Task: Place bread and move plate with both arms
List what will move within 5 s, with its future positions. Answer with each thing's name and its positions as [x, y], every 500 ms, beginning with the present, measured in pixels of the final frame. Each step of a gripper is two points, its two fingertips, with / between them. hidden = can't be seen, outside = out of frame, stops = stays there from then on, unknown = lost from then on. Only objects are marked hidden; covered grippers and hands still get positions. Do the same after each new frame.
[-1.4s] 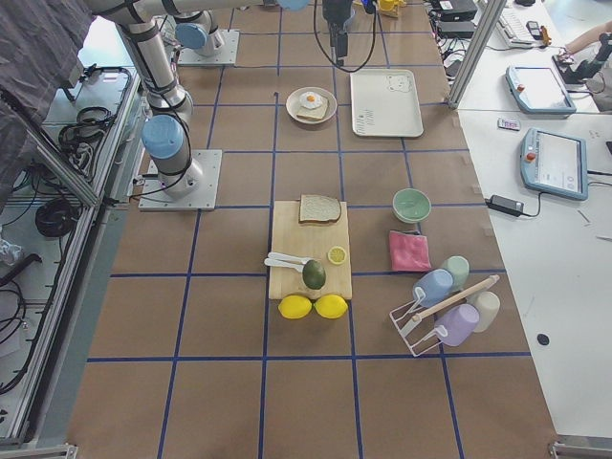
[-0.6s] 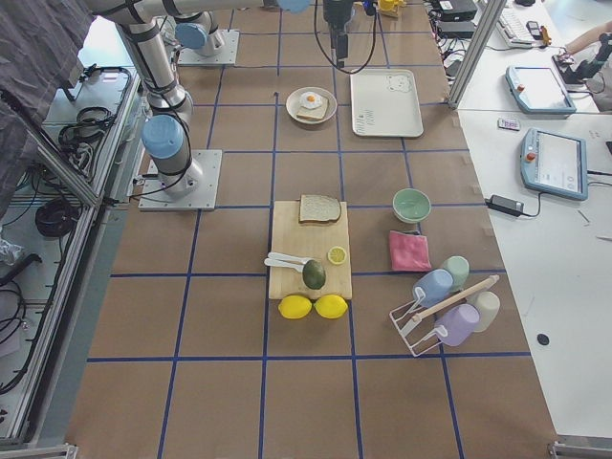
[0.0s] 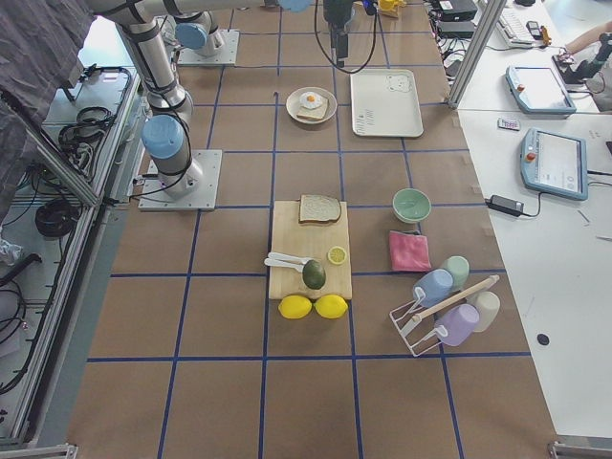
robot's right gripper: [335, 48]/[340, 66] [334, 50]/[339, 68] [334, 50]/[338, 69] [334, 57]/[338, 76] [331, 94]/[331, 113] [323, 140]/[321, 157] [315, 176]/[314, 194] [314, 185]/[314, 201] [313, 189]/[313, 203] [312, 193]/[312, 205] [312, 197]/[312, 202]

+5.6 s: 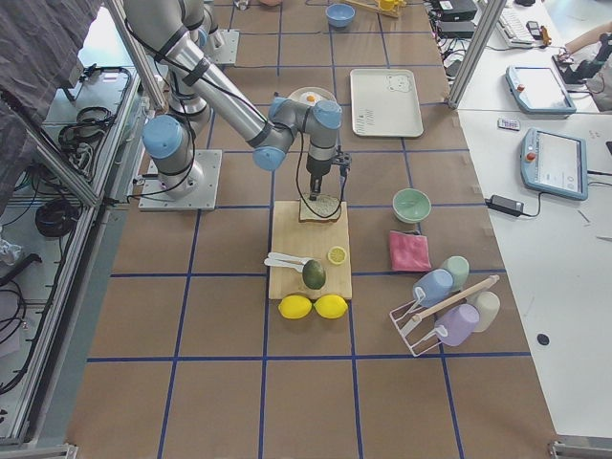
plain bread slice: [320, 208] [329, 198] [336, 181] [334, 149] [319, 113] [311, 96] [311, 97] [313, 99] stops
robot's left gripper: outside outside outside outside outside outside outside outside outside outside [321, 3]/[323, 15]
robot's right gripper: [312, 197]/[312, 199] [319, 189]/[319, 191] [329, 167]/[329, 169] [325, 125]/[325, 126] [310, 87]/[309, 89] [301, 83]/[301, 84] [306, 85]/[305, 87] [308, 86]/[307, 88] [321, 76]/[316, 87] [333, 64]/[328, 79] [339, 61]/[341, 79]

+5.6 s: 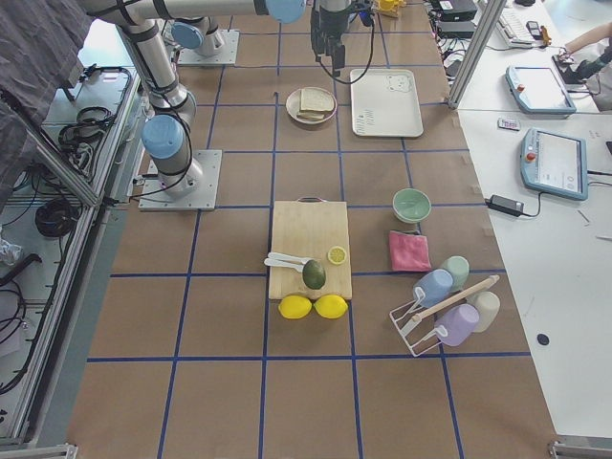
plain bread slice: [317, 99] [317, 99] [317, 99] [317, 99] [318, 98] [334, 90] [350, 83] [371, 82] [385, 85] [386, 88] [387, 91]
round cream plate: [312, 105] [312, 105] [312, 105] [312, 105] [312, 104] [329, 96] [345, 88] [365, 87] [378, 90] [380, 93] [381, 96]
egg-topped bread slice: [312, 108] [312, 108] [312, 108] [312, 108] [313, 106] [330, 99] [346, 91] [366, 90] [379, 94] [381, 97] [382, 99]
robot's left gripper: [314, 45]/[318, 57] [304, 65]/[308, 77] [299, 74]/[302, 86] [299, 85]/[302, 92] [301, 89]/[302, 91] [307, 82]/[308, 83] [329, 70]/[329, 71] [354, 69]/[355, 70] [368, 76]/[368, 76] [368, 78]/[369, 78] [359, 54]/[368, 60]

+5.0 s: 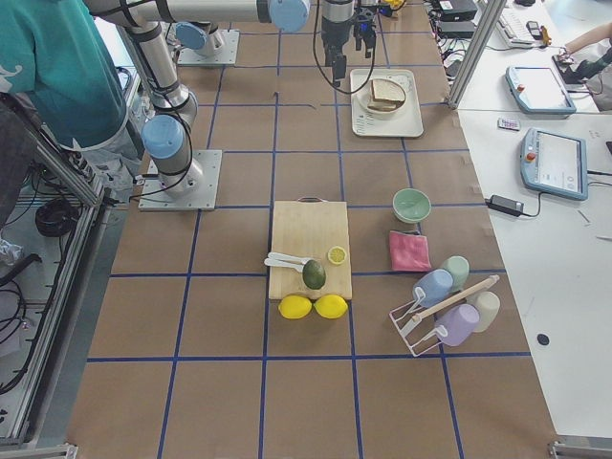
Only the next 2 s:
robot's left gripper: [358, 52]/[367, 58] [329, 14]/[336, 23] outside outside outside

